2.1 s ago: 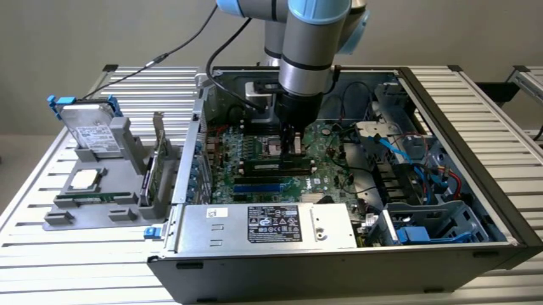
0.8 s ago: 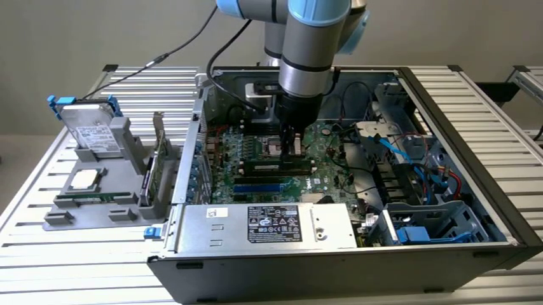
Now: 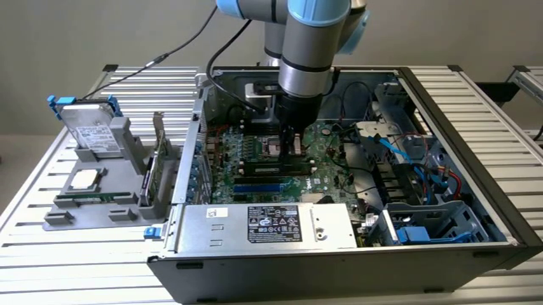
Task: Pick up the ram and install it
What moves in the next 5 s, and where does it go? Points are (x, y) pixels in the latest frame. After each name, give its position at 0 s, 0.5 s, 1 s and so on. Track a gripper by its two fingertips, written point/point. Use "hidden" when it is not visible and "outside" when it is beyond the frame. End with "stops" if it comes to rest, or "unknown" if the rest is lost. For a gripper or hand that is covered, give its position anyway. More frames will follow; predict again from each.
gripper: (284, 164)/(284, 168) (283, 160)/(285, 172) (283, 156)/(286, 169) (284, 153)/(286, 166) (284, 155)/(286, 163) (285, 158)/(285, 159) (285, 159)/(285, 159) (285, 159)/(285, 159) (285, 159)/(285, 159) (288, 159)/(288, 159) (295, 160)/(295, 160)

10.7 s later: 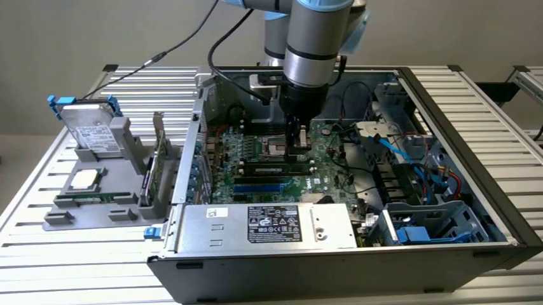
gripper: (289, 160)/(289, 160) (282, 160)/(282, 160) (273, 160)/(273, 160) (270, 160)/(270, 160) (270, 161)/(270, 161) (270, 163)/(270, 163) (270, 163)/(270, 163) (270, 162)/(270, 162) (270, 159)/(270, 159) (274, 159)/(274, 159) (280, 160)/(280, 160)

